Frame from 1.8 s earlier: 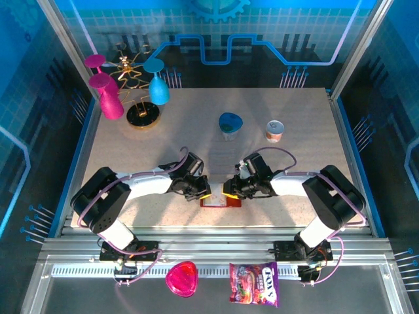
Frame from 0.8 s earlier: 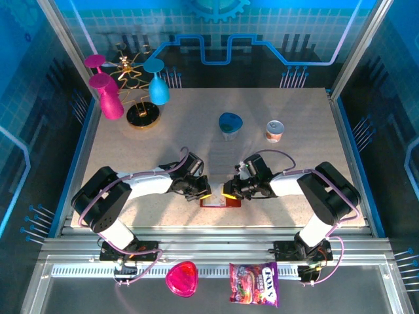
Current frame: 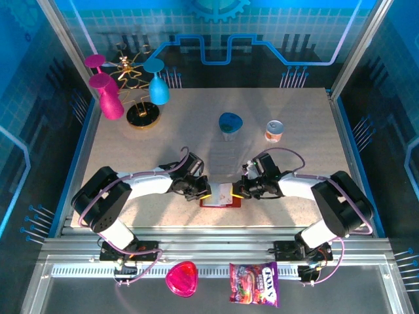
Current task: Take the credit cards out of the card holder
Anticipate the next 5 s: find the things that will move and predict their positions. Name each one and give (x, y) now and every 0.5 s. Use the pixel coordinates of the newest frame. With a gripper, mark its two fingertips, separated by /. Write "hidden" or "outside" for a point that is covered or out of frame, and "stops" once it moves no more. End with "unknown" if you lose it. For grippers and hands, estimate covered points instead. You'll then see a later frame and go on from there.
pale pink credit card: (226, 194) (227, 194) (227, 194) (228, 192) (231, 184) (233, 180) (234, 180) (234, 175) (232, 163) (224, 151) (224, 157)
robot's left gripper: (209, 195)/(209, 195) (209, 195)/(209, 195) (209, 195)/(209, 194) (208, 194)/(210, 194) (206, 189)/(207, 188) (205, 194)/(207, 194) (204, 197)/(206, 196) (204, 198)/(205, 197) (200, 190)/(202, 188) (190, 187)/(193, 186) (189, 188)/(191, 186)
robot's right gripper: (232, 193)/(232, 193) (235, 194)/(235, 194) (230, 193)/(232, 194) (232, 192)/(232, 192) (235, 183)/(235, 183) (236, 180)/(236, 180) (237, 179)/(237, 179) (238, 177)/(238, 177) (236, 163)/(236, 163) (228, 151)/(228, 151) (227, 155)/(227, 155)

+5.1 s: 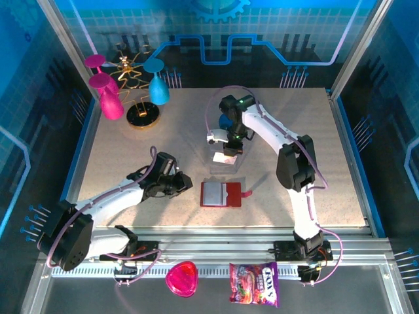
pale pink credit card: (225, 158) (223, 164) stops
robot's left gripper: (189, 187)/(191, 186) (187, 188)/(190, 187) (187, 188)/(190, 186) (187, 188)/(190, 187) (187, 188)/(190, 187) (187, 188)/(190, 187) (187, 188)/(190, 187) (194, 193)/(196, 192) (201, 193)/(203, 193) stops
robot's right gripper: (227, 156)/(227, 156) (225, 161)/(225, 161) (223, 165)/(223, 163) (224, 161)/(224, 160) (222, 155)/(222, 153) (221, 159)/(221, 159) (221, 159)/(221, 159) (222, 159)/(222, 159) (225, 176)/(225, 176) (216, 187)/(217, 187) (210, 193)/(215, 194)

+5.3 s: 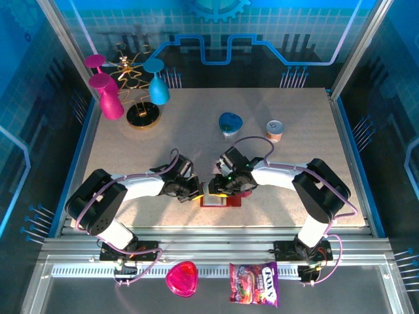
robot's left gripper: (202, 195)/(202, 195) (202, 195)/(202, 195) (202, 193)/(203, 192) (208, 191)/(212, 188) (209, 193)/(214, 191) (211, 193)/(214, 192) (214, 192)/(220, 189) (223, 193)/(231, 188) (226, 195)/(235, 190) (217, 184)/(225, 178) (208, 184)/(216, 178)
robot's right gripper: (210, 193)/(217, 195) (214, 194)/(221, 195) (216, 195)/(222, 197) (217, 195)/(222, 197) (217, 195)/(222, 197) (217, 192)/(221, 194) (228, 184)/(232, 186) (235, 180)/(239, 182) (237, 182)/(241, 184) (235, 186)/(240, 188) (233, 196)/(238, 198)

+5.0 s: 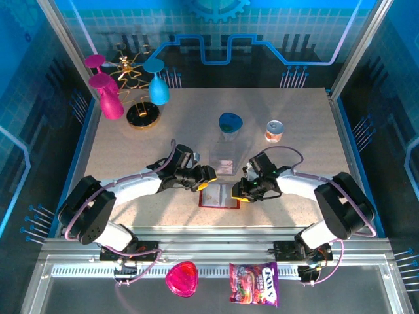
robot's left gripper: (208, 184)/(216, 178) (207, 184)/(216, 178) (208, 187)/(214, 183) (208, 191)/(212, 189) (208, 193)/(210, 191) stops
robot's right gripper: (233, 196)/(238, 198) (233, 195)/(239, 197) (230, 192)/(235, 193) (221, 192)/(225, 194) stops

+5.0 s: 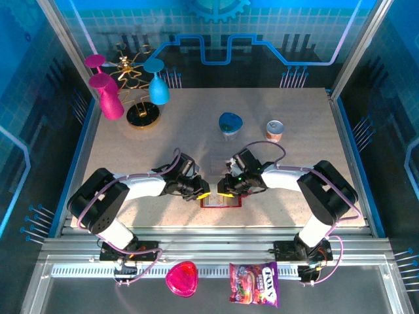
pink patterned credit card: (214, 195) (216, 194) (217, 194) (217, 194) (217, 194) (217, 194) (221, 194) (227, 194) stops
robot's right gripper: (218, 192)/(222, 194) (219, 191)/(223, 192) (222, 189)/(226, 190) (222, 191)/(225, 192) (221, 192)/(224, 194) (222, 193)/(224, 194) (226, 192)/(227, 192) (233, 192)/(234, 192) stops

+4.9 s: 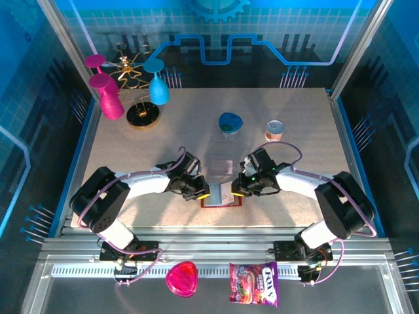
pink patterned credit card: (227, 193) (229, 188) (227, 172) (225, 164) (224, 162) (223, 163) (223, 165) stops
robot's left gripper: (207, 195)/(209, 194) (206, 192)/(208, 192) (201, 192)/(203, 191) (199, 191)/(201, 190) (197, 190)/(199, 189) (196, 190)/(198, 189) (194, 191)/(196, 190) (193, 191)/(195, 190) (195, 192)/(197, 191) (196, 194)/(198, 193) (200, 192)/(202, 191)
robot's right gripper: (231, 192)/(233, 192) (234, 186)/(234, 186) (230, 168)/(230, 168) (228, 163)/(228, 163) (227, 157)/(227, 157) (223, 155)/(223, 155) (224, 160)/(224, 160) (223, 163)/(223, 161) (222, 162)/(222, 160) (219, 165)/(220, 164) (220, 173)/(221, 172)

